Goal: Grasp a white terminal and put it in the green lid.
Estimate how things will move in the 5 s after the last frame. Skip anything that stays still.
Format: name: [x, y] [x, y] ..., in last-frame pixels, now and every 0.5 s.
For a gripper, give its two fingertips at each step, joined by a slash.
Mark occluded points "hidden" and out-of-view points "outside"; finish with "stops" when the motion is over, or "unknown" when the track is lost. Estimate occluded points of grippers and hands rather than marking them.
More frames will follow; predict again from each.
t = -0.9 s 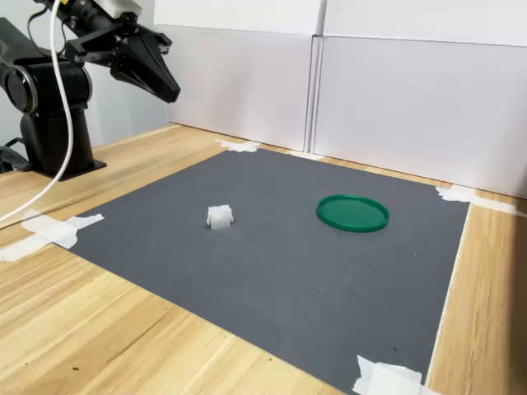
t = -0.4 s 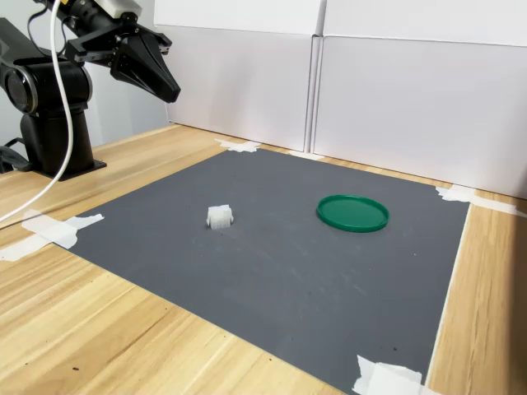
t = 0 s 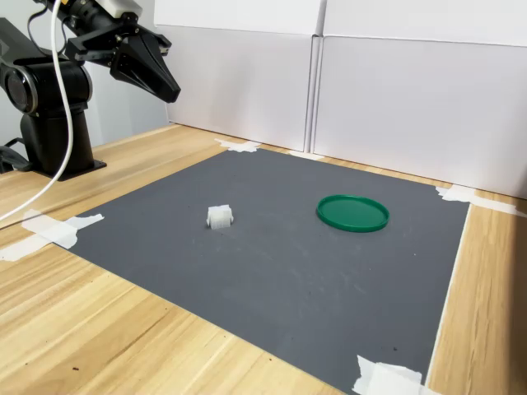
black robot gripper: [172, 101]/[176, 98] [179, 108]/[182, 105] [201, 113]/[199, 109] [207, 131]/[201, 124] [210, 153]/[198, 142] [212, 174]/[196, 160] [232, 169]/[214, 154] [240, 175]/[222, 159] [230, 203]/[212, 184] [225, 222]/[209, 201] [226, 226]/[215, 210]

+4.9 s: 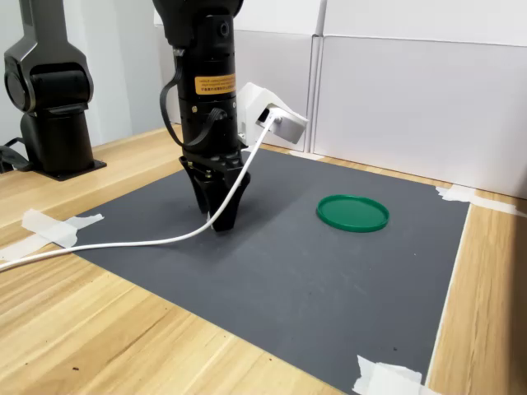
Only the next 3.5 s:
white terminal block: [220, 217] [235, 207] [320, 144] [351, 184] [352, 193] [352, 201] stops
black robot gripper: [224, 230]/[211, 211] [236, 213]/[230, 203] [327, 151]/[315, 147] [354, 191]/[343, 185] [360, 185]/[340, 177] [366, 179]/[338, 171] outside outside

